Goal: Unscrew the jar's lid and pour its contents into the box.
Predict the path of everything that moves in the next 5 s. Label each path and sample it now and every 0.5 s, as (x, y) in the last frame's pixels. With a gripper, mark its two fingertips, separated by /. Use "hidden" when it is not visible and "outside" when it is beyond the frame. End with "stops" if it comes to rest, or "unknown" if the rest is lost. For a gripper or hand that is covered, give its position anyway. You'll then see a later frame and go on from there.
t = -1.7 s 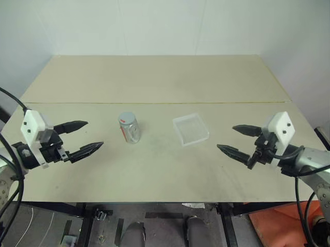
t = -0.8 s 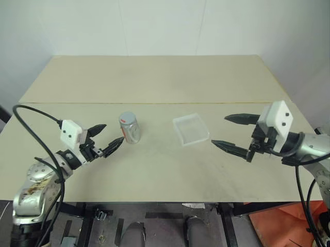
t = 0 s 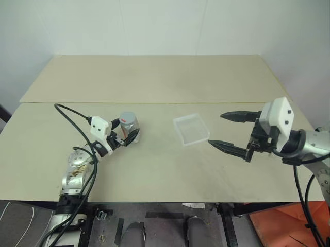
silver jar: (130, 129) (131, 129) (136, 124) (152, 117) (166, 117) (165, 121) (159, 133) (154, 130) (151, 122) (154, 122) (147, 122)
gray lid with red mark: (127, 118) (128, 118) (133, 112) (150, 102) (165, 101) (164, 105) (158, 117) (153, 114) (150, 106) (153, 106) (146, 106)
left gripper: (122, 119)/(140, 129) (125, 119)/(140, 126) (133, 114)/(145, 122) (151, 107)/(161, 119) (167, 105)/(174, 120) (166, 110)/(174, 125) (162, 120)/(169, 139) (156, 118)/(164, 135) (153, 110)/(162, 125) (155, 111)/(164, 125) (149, 111)/(157, 126)
right gripper: (220, 116)/(207, 140) (219, 115)/(207, 141) (211, 107)/(199, 133) (187, 91)/(173, 116) (167, 88)/(154, 108) (159, 95)/(152, 113) (147, 106)/(152, 128) (157, 97)/(158, 124) (168, 86)/(156, 111) (150, 87)/(136, 111) (161, 86)/(146, 107)

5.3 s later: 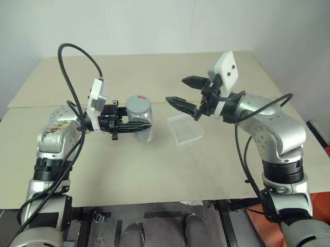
silver jar: (141, 121) (152, 120) (155, 119) (154, 118) (152, 118) (154, 118) (156, 117) (157, 118) (156, 117) (152, 112) (152, 106)
gray lid with red mark: (139, 105) (150, 104) (153, 103) (152, 102) (150, 102) (152, 102) (155, 102) (156, 102) (164, 99) (210, 82) (222, 114)
left gripper: (143, 110)/(152, 125) (153, 109)/(162, 123) (156, 108)/(164, 123) (155, 108)/(163, 122) (153, 108)/(162, 122) (155, 107)/(164, 121) (157, 107)/(166, 122) (158, 108)/(167, 122) (157, 107)/(166, 121) (153, 103)/(162, 115) (153, 98)/(163, 108)
right gripper: (181, 80)/(166, 98) (161, 79)/(146, 103) (148, 83)/(135, 107) (153, 87)/(140, 111) (173, 84)/(159, 105) (174, 91)/(161, 115) (159, 89)/(146, 116) (154, 89)/(142, 112) (161, 89)/(151, 105) (207, 75)/(196, 83) (227, 104)/(213, 111)

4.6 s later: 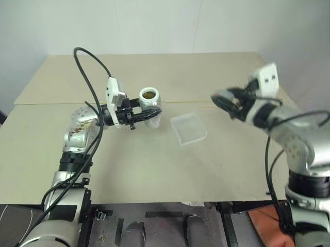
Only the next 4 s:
silver jar: (151, 108) (153, 105) (154, 103) (186, 79) (197, 99) (174, 74) (159, 86) (149, 102) (140, 118)
gray lid with red mark: (225, 98) (221, 118) (217, 137) (224, 140) (224, 140) (224, 140) (222, 139) (219, 138) (217, 137)
left gripper: (152, 100)/(162, 110) (153, 97)/(163, 107) (155, 95)/(165, 104) (192, 76)/(199, 79) (203, 99)/(208, 102) (176, 70)/(184, 64) (156, 84)/(165, 81) (144, 101)/(157, 104) (132, 117)/(148, 127)
right gripper: (222, 92)/(211, 97) (229, 108)/(214, 114) (236, 123)/(217, 132) (220, 119)/(206, 132) (216, 116)/(201, 131) (217, 117)/(202, 132) (214, 116)/(199, 131) (210, 118)/(195, 133) (206, 119)/(191, 134)

